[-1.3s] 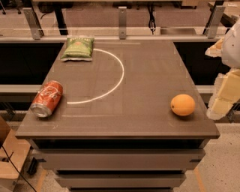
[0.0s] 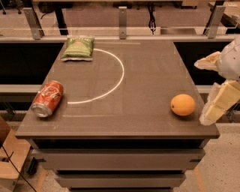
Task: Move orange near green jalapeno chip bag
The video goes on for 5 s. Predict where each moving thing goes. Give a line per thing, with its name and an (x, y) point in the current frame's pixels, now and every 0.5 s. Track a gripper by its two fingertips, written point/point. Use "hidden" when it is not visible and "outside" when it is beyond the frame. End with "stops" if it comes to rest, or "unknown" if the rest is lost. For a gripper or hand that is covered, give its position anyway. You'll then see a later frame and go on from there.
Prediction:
orange: (183, 105) (183, 105) (183, 105) (183, 105) (183, 105) (183, 101) (180, 86) (185, 64) (180, 60) (166, 60) (141, 52)
robot gripper: (195, 64)/(204, 122) (184, 71)/(194, 124) (177, 78)/(185, 128) (177, 85)/(183, 127) (178, 94)/(181, 118) (177, 91)/(180, 112) (175, 76)/(177, 97) (180, 55)/(181, 77) (176, 50)/(176, 72) (161, 51)/(161, 71) (137, 45)/(136, 61)

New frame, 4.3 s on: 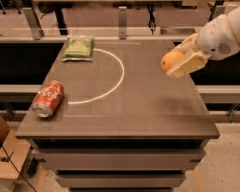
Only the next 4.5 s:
orange: (174, 63) (149, 55) (125, 47) (120, 48) (114, 49) (109, 51) (104, 53) (99, 54) (97, 56) (93, 57)
robot gripper: (169, 53)/(169, 74) (145, 47)/(144, 64) (121, 40)/(120, 54) (116, 42)/(114, 55) (111, 43)/(108, 55) (106, 45)/(102, 57) (102, 47)/(97, 58) (98, 49)/(93, 60) (96, 51)/(90, 61) (102, 49)/(87, 66)

